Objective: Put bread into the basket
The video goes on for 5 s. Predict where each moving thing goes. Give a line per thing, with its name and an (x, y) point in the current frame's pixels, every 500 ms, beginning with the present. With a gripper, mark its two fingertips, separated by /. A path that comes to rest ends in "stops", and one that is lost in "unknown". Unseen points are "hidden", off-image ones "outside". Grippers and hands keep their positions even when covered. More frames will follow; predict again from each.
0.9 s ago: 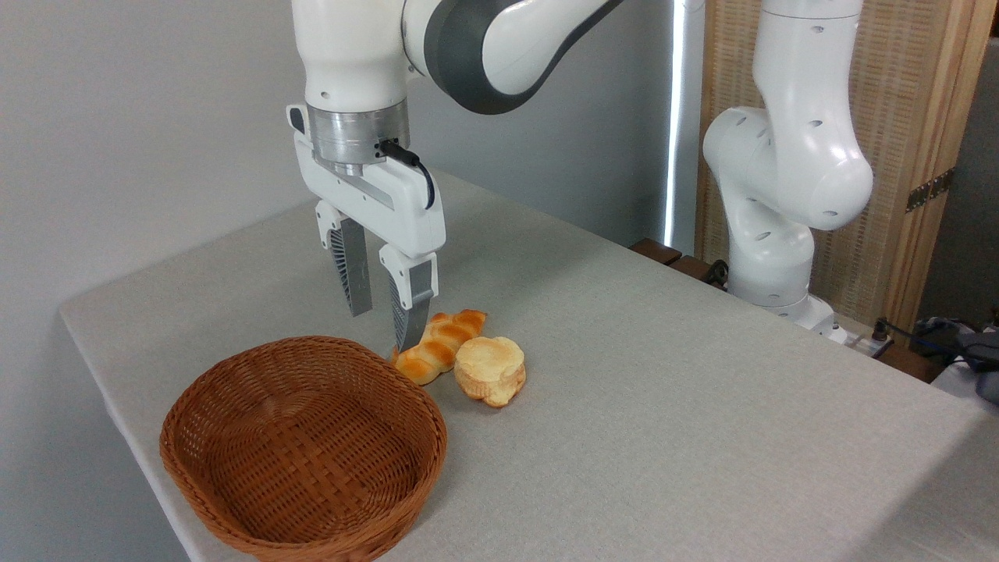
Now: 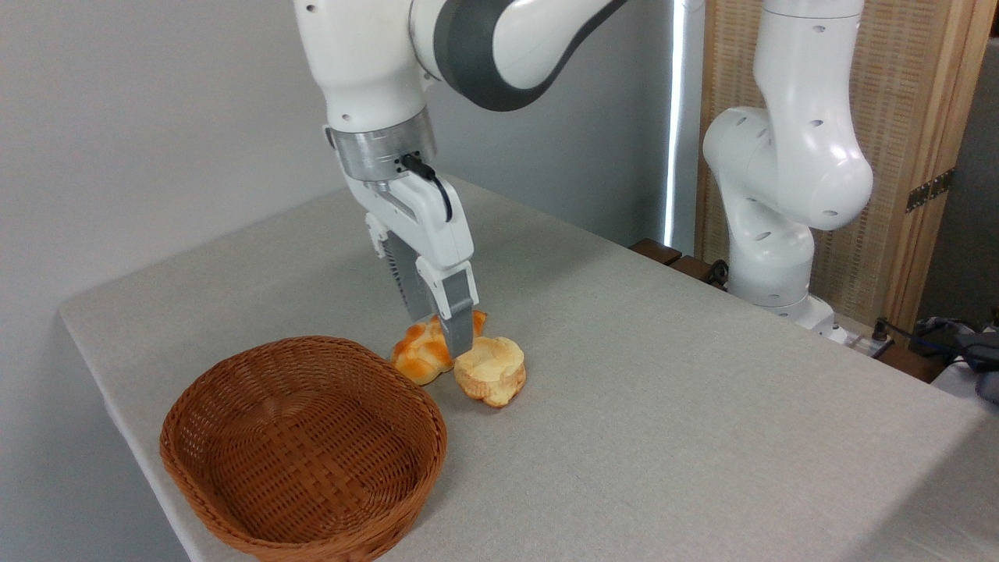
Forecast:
round pale bread bun: (490, 370) (490, 371) (489, 371) (488, 373) (488, 376) (487, 379) (486, 372) (463, 354) (394, 351) (351, 404) (367, 447)
robot gripper: (421, 317)/(460, 353) (446, 335)/(480, 368) (471, 353)/(499, 384) (485, 365)/(509, 393) (485, 366)/(505, 392) (484, 368)/(501, 390) (485, 359)/(501, 381) (467, 338)/(480, 359) (406, 331)/(419, 352) (359, 371)/(378, 398) (357, 394)/(385, 431)

